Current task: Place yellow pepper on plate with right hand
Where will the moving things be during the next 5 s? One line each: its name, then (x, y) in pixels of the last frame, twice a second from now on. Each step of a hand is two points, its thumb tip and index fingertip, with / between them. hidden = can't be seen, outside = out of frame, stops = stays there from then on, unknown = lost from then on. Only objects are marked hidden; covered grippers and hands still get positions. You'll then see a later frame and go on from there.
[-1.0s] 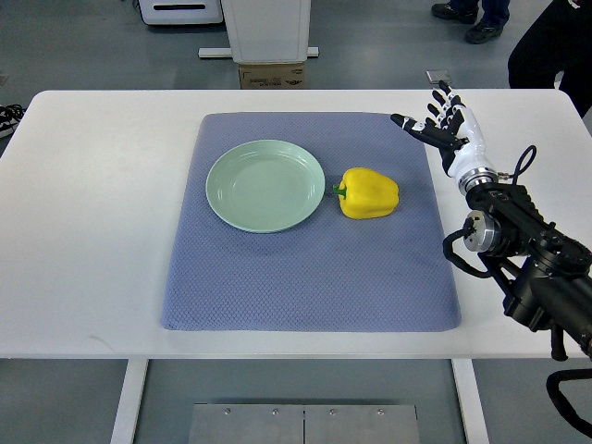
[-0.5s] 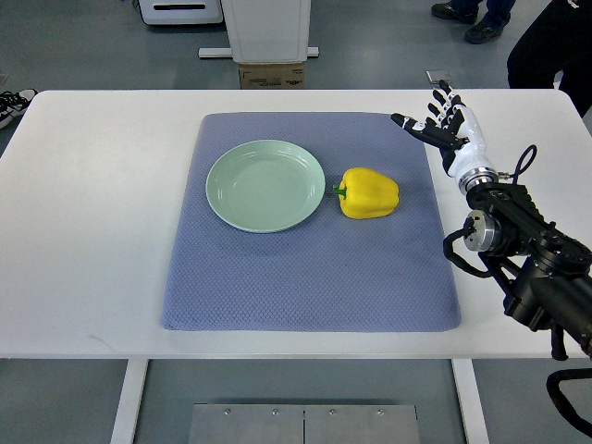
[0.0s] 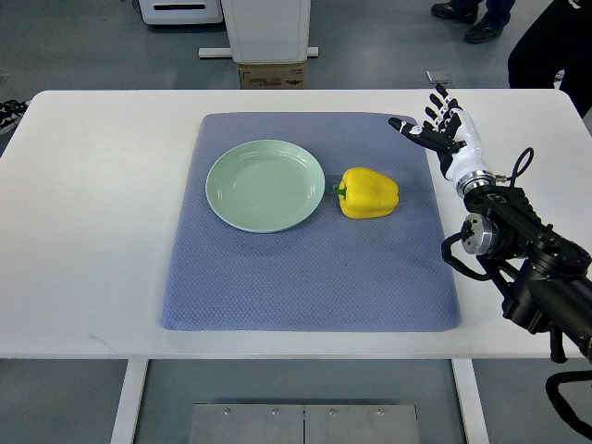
yellow bell pepper: (367, 193) (367, 193) (367, 193) (367, 193) (367, 193) (367, 193) (367, 192) (366, 186) (366, 180) (354, 164) (317, 146)
five-fingered robot hand: (389, 120)/(426, 109) (387, 119)/(424, 107) (385, 119)/(422, 106) (375, 120)/(411, 99) (364, 146)/(389, 90) (360, 189)/(358, 111) (362, 222)/(341, 144) (362, 213)/(344, 146) (361, 205)/(348, 149) (349, 187)/(338, 137) (311, 170)/(301, 119)

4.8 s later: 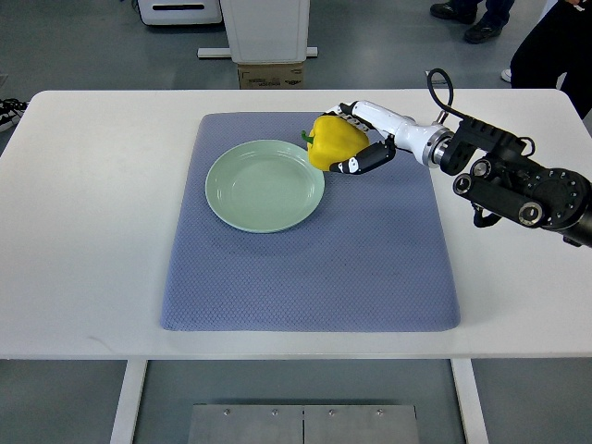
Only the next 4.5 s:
yellow bell pepper: (337, 143) (288, 151) (278, 160) (281, 170) (285, 182) (288, 189) stops
five-fingered robot hand: (330, 167)/(320, 117) (283, 175)/(272, 123) (272, 184)/(262, 132) (274, 194)/(264, 142) (279, 207)/(266, 145) (281, 203)/(269, 126) (294, 168)/(302, 97) (342, 129)/(370, 86) (387, 104)/(424, 90) (405, 94)/(441, 92)

